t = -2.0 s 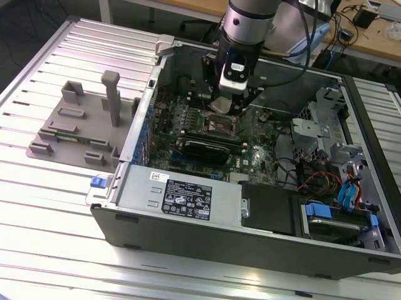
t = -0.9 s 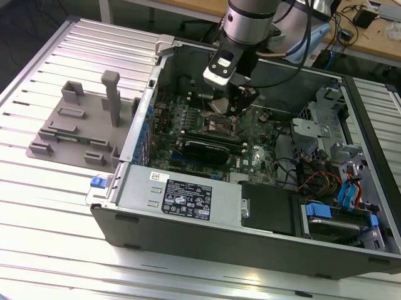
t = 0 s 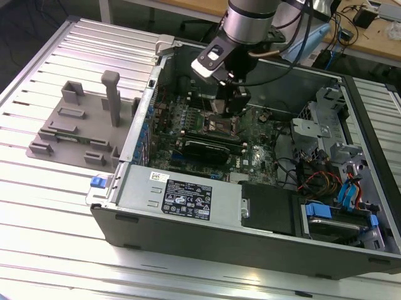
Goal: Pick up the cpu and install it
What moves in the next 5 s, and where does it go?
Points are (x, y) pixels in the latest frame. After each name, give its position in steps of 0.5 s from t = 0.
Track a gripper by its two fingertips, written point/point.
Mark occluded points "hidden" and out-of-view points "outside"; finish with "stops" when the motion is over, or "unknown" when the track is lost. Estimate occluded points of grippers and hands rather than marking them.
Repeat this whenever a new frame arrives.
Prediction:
square silver CPU: (222, 106) (222, 107) (222, 107) (222, 107) (222, 110) (221, 112) (220, 114) (220, 114) (220, 115) (219, 118) (218, 119)
robot gripper: (219, 98)/(226, 117) (220, 98)/(225, 118) (222, 98)/(224, 118) (224, 99)/(223, 119) (223, 101)/(222, 121) (222, 103)/(222, 123) (222, 105)/(221, 124) (222, 106)/(221, 125) (222, 106)/(221, 126) (221, 109)/(220, 128) (220, 111)/(219, 129)

